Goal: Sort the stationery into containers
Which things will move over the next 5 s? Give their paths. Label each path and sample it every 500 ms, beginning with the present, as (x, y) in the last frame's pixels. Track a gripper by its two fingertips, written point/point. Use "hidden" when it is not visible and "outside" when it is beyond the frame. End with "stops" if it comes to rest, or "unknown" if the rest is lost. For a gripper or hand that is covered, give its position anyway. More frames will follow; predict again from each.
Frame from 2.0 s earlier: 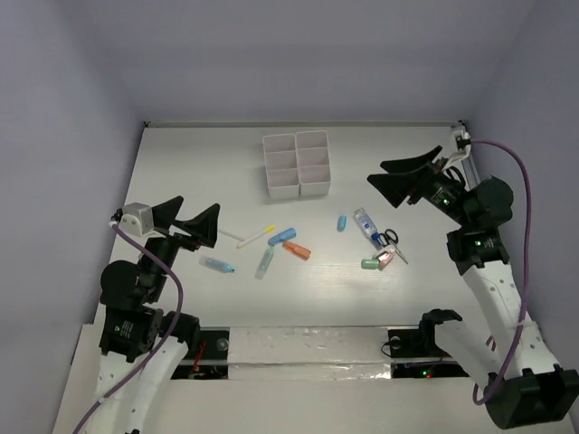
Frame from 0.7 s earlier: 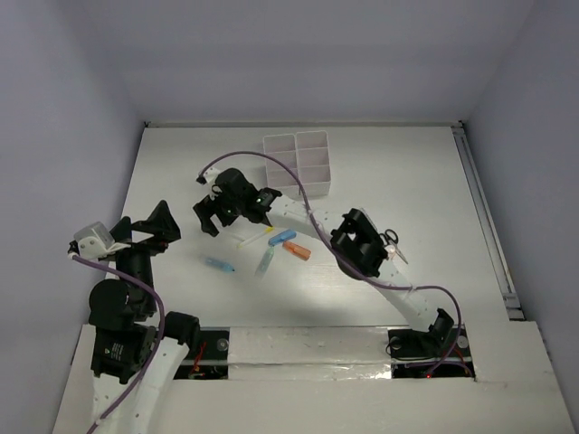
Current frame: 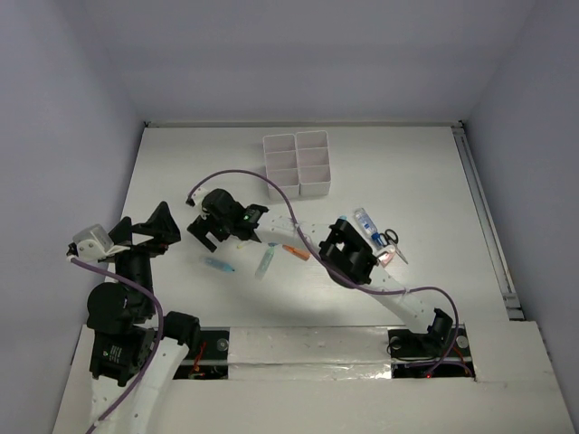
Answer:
white pen: (226, 233) hidden hidden (227, 204) (258, 140) (272, 126) (280, 131) (281, 141) (275, 151) stops
robot's left gripper: (128, 215)/(164, 201) (128, 215)/(163, 201) (128, 215)/(163, 201) (131, 214)/(167, 201) (139, 210)/(175, 199) (144, 207)/(180, 196) (145, 206)/(182, 195) stops
robot's right gripper: (206, 241)/(223, 220) (211, 232)/(216, 227) (213, 229)/(215, 227) (211, 205)/(213, 203) (246, 118)/(248, 116) (267, 108)/(270, 107) (275, 109)/(278, 108) (278, 120)/(287, 118) (285, 117)/(295, 114) (252, 217)/(262, 213) (261, 231)/(275, 228)

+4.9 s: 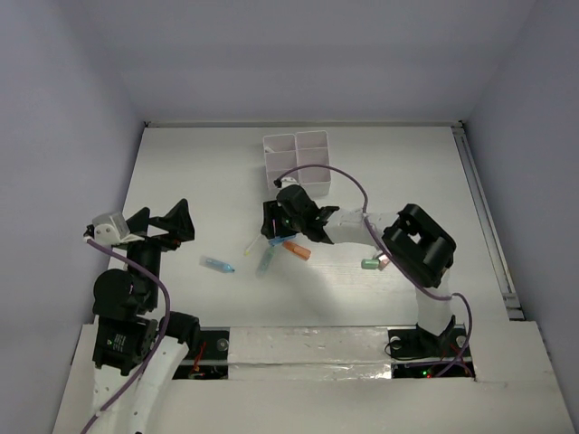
white pen with yellow cap: (258, 239) (258, 239) (248, 239) (245, 237) (244, 234) (235, 208) (272, 137) (276, 134) (278, 140) (280, 149) hidden
robot's right gripper: (261, 231)/(276, 228) (257, 230)/(270, 228) (241, 231)/(252, 228) (237, 227)/(244, 224) (238, 223)/(240, 222) (226, 205)/(228, 204) (272, 107)/(274, 107) (274, 118)/(276, 118) (278, 122)/(280, 122) (280, 132)/(281, 132) (277, 140)/(285, 139)

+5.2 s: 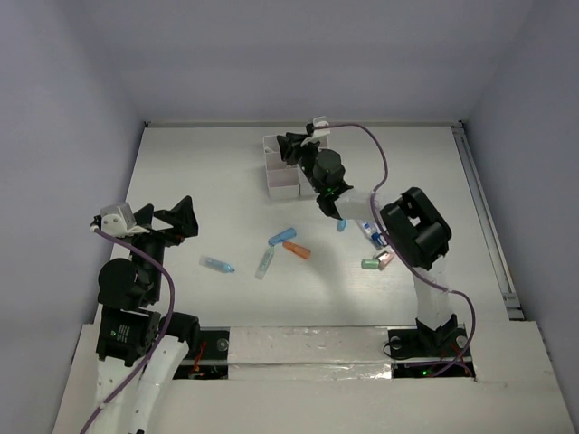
blue highlighter: (217, 264) (217, 264) (217, 264) (217, 264) (217, 263) (219, 256) (229, 242) (250, 232) (268, 224) stops
robot's left gripper: (152, 203)/(188, 195) (153, 203)/(189, 195) (152, 203)/(188, 195) (151, 203)/(187, 195) (150, 205)/(186, 195) (156, 204)/(191, 194) (175, 205)/(205, 198) (227, 209)/(246, 207) (248, 219)/(261, 217) (260, 219)/(263, 218) (261, 219)/(263, 219)
robot's right gripper: (278, 135)/(285, 133) (264, 174)/(266, 172) (226, 270)/(233, 252) (222, 273)/(229, 255) (221, 270)/(225, 258) (225, 265)/(227, 258) (241, 238)/(243, 230) (272, 228)/(273, 221) stops

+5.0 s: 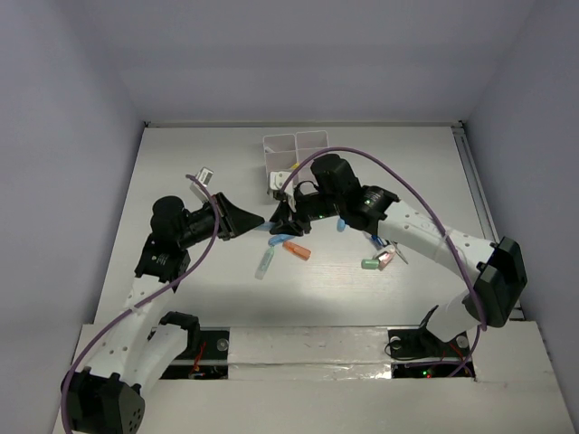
blue highlighter: (266, 226) (254, 216) (241, 205) (238, 203) (237, 203) (240, 202) (248, 202) (257, 208) (262, 218) stops
robot's left gripper: (261, 219)/(263, 219) (250, 211)/(252, 211) (233, 199)/(236, 198) (224, 195)/(226, 195) (228, 196)/(230, 196) (229, 196)/(231, 197) (232, 201)/(234, 201) (249, 221)/(253, 223) (259, 235)/(262, 237) stops
robot's right gripper: (269, 231)/(269, 223) (263, 222)/(268, 199) (267, 204)/(287, 184) (254, 207)/(258, 203) (247, 196)/(247, 192) (240, 200)/(239, 199) (239, 202)/(239, 201) (255, 216)/(255, 215) (262, 229)/(262, 228) stops

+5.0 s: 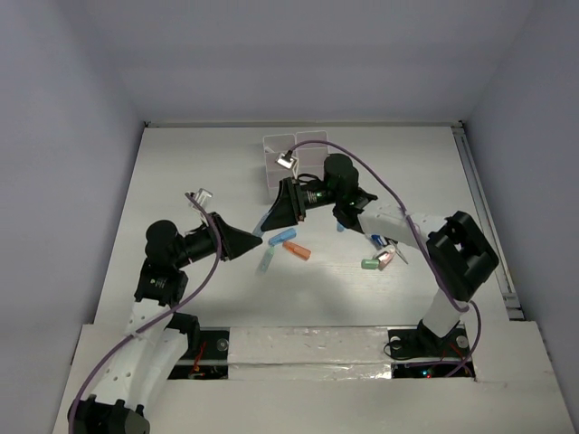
blue highlighter: (263, 222) (252, 214) (240, 197) (238, 201) (238, 202) (236, 195) (219, 173) (197, 155) (199, 151) (201, 150) (208, 155)
small blue highlighter cap: (341, 223) (341, 223) (341, 223) hidden (323, 224) (320, 225) (319, 225) (319, 225) (319, 221) stops
robot's left gripper: (259, 237)/(261, 238) (251, 226)/(253, 226) (238, 211)/(241, 212) (237, 215)/(240, 216) (237, 214)/(240, 215) (237, 212)/(240, 213) (216, 173)/(219, 175) (204, 169)/(207, 170) (207, 165)/(210, 166) (208, 165)/(212, 165) (216, 168)/(219, 169)
robot's right gripper: (262, 229)/(261, 227) (291, 218)/(293, 217) (335, 218)/(343, 219) (340, 224)/(349, 225) (316, 228)/(330, 228) (314, 223)/(315, 223) (323, 225)/(323, 225) (319, 229)/(320, 229) (304, 221)/(304, 221) (305, 210)/(318, 208) (310, 219)/(324, 211)

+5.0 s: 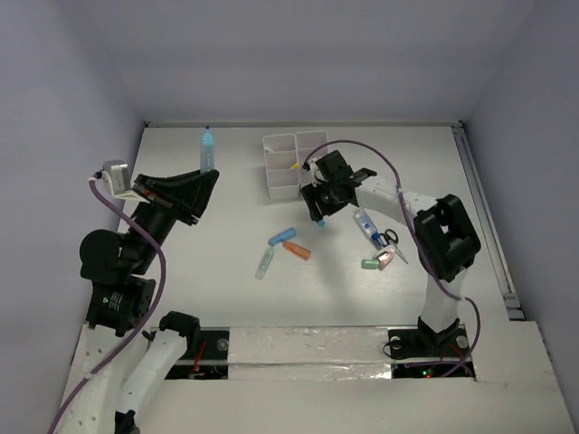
blue highlighter: (207, 154) (218, 166) (228, 177) (233, 184) (241, 194) (247, 198) (253, 201) (258, 204) stops
small blue highlighter cap: (318, 220) (318, 220) (318, 220) (317, 222) (313, 226) (308, 217) (299, 194) (289, 173) (278, 168) (271, 168) (269, 170)
robot's left gripper: (214, 167)/(217, 168) (231, 188)/(234, 189) (231, 191)/(234, 191) (237, 199)/(240, 199) (246, 209)/(248, 209) (246, 210)/(248, 211) (255, 216)/(256, 218) (260, 216)/(261, 217) stops
robot's right gripper: (311, 219)/(325, 212) (308, 224)/(319, 216) (314, 224)/(320, 219) (311, 223)/(316, 220) (299, 213)/(304, 212) (309, 235)/(314, 235) (297, 201)/(300, 200) (285, 168)/(285, 168) (274, 163)/(272, 163) (268, 165)/(266, 164) (266, 166)/(264, 165)

